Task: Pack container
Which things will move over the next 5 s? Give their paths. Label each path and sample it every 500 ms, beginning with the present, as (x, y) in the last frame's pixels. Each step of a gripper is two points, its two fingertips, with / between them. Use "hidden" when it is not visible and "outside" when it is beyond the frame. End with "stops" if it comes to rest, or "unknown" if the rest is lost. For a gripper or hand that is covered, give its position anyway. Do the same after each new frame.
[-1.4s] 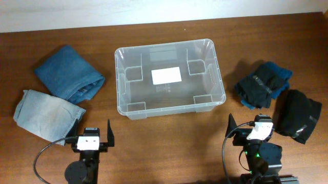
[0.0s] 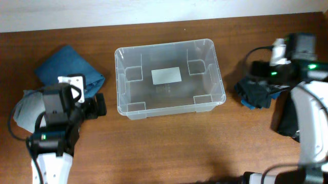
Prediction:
small black taped garment bundle: (259, 86) (259, 85) (258, 85) (244, 70) (168, 64) (148, 87) stops
blue taped garment bundle: (263, 85) (263, 85) (263, 85) (263, 85) (263, 85) (263, 85) (263, 85) (263, 85) (261, 84) (256, 61) (203, 62)
left gripper: (101, 94)/(105, 113) (101, 93)/(105, 113) (101, 92)/(105, 112) (89, 93)/(94, 112) (69, 94)/(78, 112) stops
right gripper: (250, 77)/(253, 62) (253, 79)/(256, 64) (256, 81)/(258, 67) (246, 73)/(248, 61) (168, 70)/(166, 58) (152, 80)/(149, 69) (197, 62)/(196, 45) (268, 77)/(273, 65) (259, 87)/(264, 75) (251, 70)/(255, 59) (203, 78)/(201, 66)

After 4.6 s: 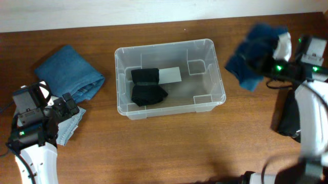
blue taped garment bundle: (255, 56) (200, 66) (189, 84) stops
large black taped garment bundle: (299, 116) (299, 116) (299, 116) (299, 116) (299, 116) (293, 111) (249, 83) (180, 62) (165, 81) (165, 84) (166, 84)
left gripper: (69, 94)/(78, 112) (69, 94)/(78, 112) (69, 94)/(78, 112) (69, 94)/(78, 112) (69, 93)/(79, 112) (69, 93)/(79, 112) (69, 93)/(79, 112) (69, 93)/(79, 112) (69, 93)/(79, 112) (68, 93)/(79, 112) (53, 104)/(65, 117)
right gripper: (249, 65)/(254, 54) (200, 81)/(197, 70) (199, 85)/(195, 71) (265, 70)/(271, 50) (302, 103)/(309, 89) (297, 115)/(304, 102) (255, 92)/(257, 79) (186, 67)/(185, 56) (169, 77)/(166, 66) (222, 66)/(226, 47) (250, 66)/(257, 44)

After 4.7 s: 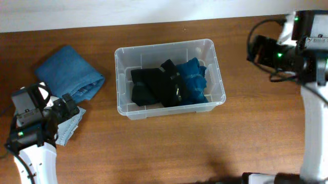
folded dark blue jeans: (70, 75) (70, 75) (71, 74) (72, 73) (72, 74) (72, 74) (72, 74) (73, 74) (76, 73) (87, 73) (110, 74)
folded light blue jeans: (49, 116) (49, 116) (54, 115) (61, 98) (71, 64) (176, 73) (193, 78) (191, 78) stops
left gripper: (68, 94)/(79, 112) (44, 111)/(56, 121) (36, 117)/(50, 123) (43, 102)/(56, 106) (58, 70)/(67, 69) (166, 70)/(171, 73) (164, 71)/(171, 76) (82, 50)/(95, 51) (70, 68)/(80, 71) (72, 78)/(80, 82) (95, 76)/(102, 80)
right gripper: (249, 59)/(257, 36) (250, 71)/(258, 50) (251, 75)/(258, 55) stops

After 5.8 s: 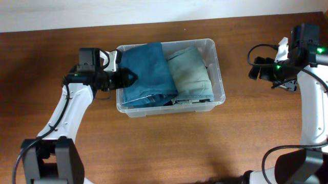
left gripper: (132, 72)/(137, 78) (136, 64)/(139, 75) (141, 55)/(142, 72) (106, 46)/(109, 67) (81, 43)/(88, 65) (81, 59)/(88, 81) (83, 87)/(94, 104) (83, 116)/(101, 128) (84, 134)/(106, 142) (86, 134)/(107, 140) (87, 134)/(108, 139)
right gripper: (250, 77)/(257, 57) (237, 79)/(242, 60) (225, 81)/(228, 62) (197, 97)/(190, 84) (219, 69)/(217, 48) (243, 81)/(243, 57) (243, 98)/(254, 81) (237, 113)/(262, 104) (232, 120)/(266, 116) (229, 116)/(261, 111) (225, 112)/(257, 106)

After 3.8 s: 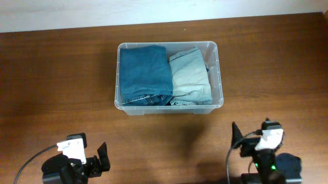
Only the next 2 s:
left gripper: (84, 134)/(105, 143) (85, 134)/(106, 141) (87, 134)/(108, 139) (85, 129)/(110, 131) (82, 119)/(112, 119)
right gripper: (234, 122)/(268, 118) (230, 118)/(263, 113) (226, 114)/(259, 108) (225, 112)/(257, 106) (225, 112)/(257, 106)

